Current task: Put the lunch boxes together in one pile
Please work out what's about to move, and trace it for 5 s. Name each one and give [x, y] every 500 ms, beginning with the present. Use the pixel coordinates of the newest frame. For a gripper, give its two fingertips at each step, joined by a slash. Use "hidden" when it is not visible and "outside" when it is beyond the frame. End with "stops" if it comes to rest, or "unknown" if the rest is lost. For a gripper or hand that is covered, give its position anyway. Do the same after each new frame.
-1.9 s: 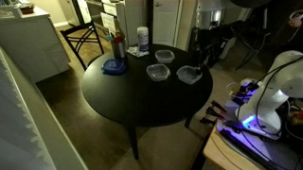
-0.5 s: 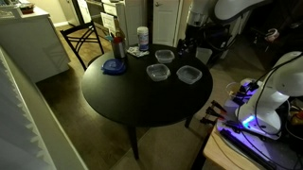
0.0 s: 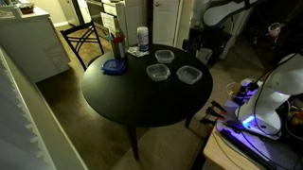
clear plastic lunch box: [189, 75] [189, 75] [189, 75] [189, 75] [190, 75] [192, 74] [195, 77] [194, 81] [195, 80] [194, 72] [186, 63]
gripper: [198, 50]/[187, 54] [198, 50]/[186, 54] [194, 62]/[183, 66] [191, 73]/[181, 77] [191, 78]/[183, 82] [188, 80]/[185, 81] [186, 81]/[185, 81] [184, 84]/[183, 84] [184, 85]/[183, 86] [182, 75]/[181, 75] [176, 65]/[175, 65]

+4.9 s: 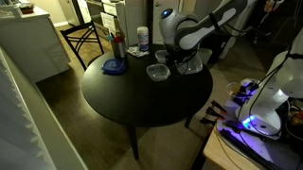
clear plastic lunch box: [189, 64] [179, 60] [169, 59] [162, 65] [159, 70] stops
gripper: [178, 66]/[177, 67] [171, 63]/[170, 63] [159, 61]/[159, 62] [153, 66]/[152, 66] [152, 68]/[149, 68] [160, 69]/[151, 70] [172, 59]/[161, 62] [183, 53]/[172, 54] [187, 49]/[176, 46] [181, 56]/[172, 53] [180, 59]/[172, 56]

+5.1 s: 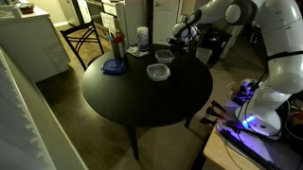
clear plastic lunch box: [165, 56] [169, 53] [165, 56] [163, 59] [162, 59] [162, 59] [162, 59] [160, 58] [156, 59] stops
gripper: [180, 59]/[173, 57] [178, 59]/[175, 59] [174, 59]/[174, 59] [172, 57]/[171, 57] [169, 56]/[168, 55] [174, 58]/[167, 57] [181, 61]/[171, 59] [180, 63]/[171, 61] [176, 60]/[166, 58] [173, 57]/[164, 54] [173, 62]/[164, 60]

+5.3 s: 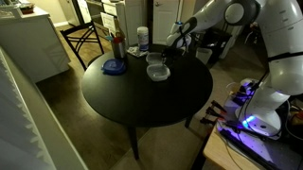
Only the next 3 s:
clear plastic lunch box: [155, 59] [158, 59] [156, 58] [154, 59] [153, 63] [155, 70] [156, 74]
gripper: [172, 63]/[164, 61] [169, 62]/[165, 61] [166, 60]/[165, 60] [163, 56]/[162, 56] [163, 63]/[162, 63] [165, 70]/[165, 70] [168, 72]/[166, 72]

